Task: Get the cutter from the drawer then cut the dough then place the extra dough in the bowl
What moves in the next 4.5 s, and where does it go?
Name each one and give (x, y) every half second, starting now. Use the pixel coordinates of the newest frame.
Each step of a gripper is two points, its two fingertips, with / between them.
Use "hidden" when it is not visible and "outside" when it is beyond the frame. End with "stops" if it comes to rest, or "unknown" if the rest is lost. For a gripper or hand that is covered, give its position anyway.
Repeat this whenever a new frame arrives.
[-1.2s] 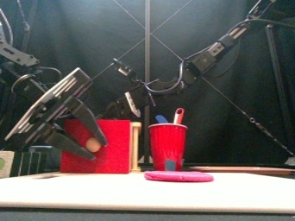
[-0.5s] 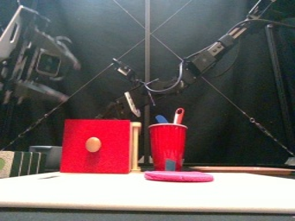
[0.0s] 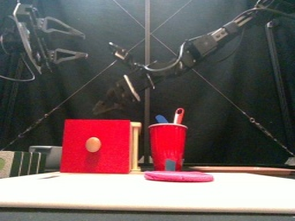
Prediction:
round metal cutter with handle: hidden hidden hidden hidden hidden hidden (102, 111) (155, 91) (187, 123) (219, 155)
robot's left gripper: (78, 52)/(74, 31) (78, 57)/(77, 39) (77, 48)/(70, 32) (76, 50)/(69, 34) (75, 56)/(69, 40) (74, 58)/(69, 42) (72, 64)/(68, 48) (71, 68)/(69, 53) (74, 67)/(73, 52) (75, 73)/(79, 60)
robot's right gripper: (94, 103)/(94, 103) (107, 88)/(111, 94) (108, 111)/(111, 115) (107, 125)/(111, 127) (104, 129)/(107, 130) (103, 123)/(106, 124) (105, 89)/(107, 91) (156, 69)/(154, 73) (212, 112)/(209, 115) (215, 129)/(211, 132)

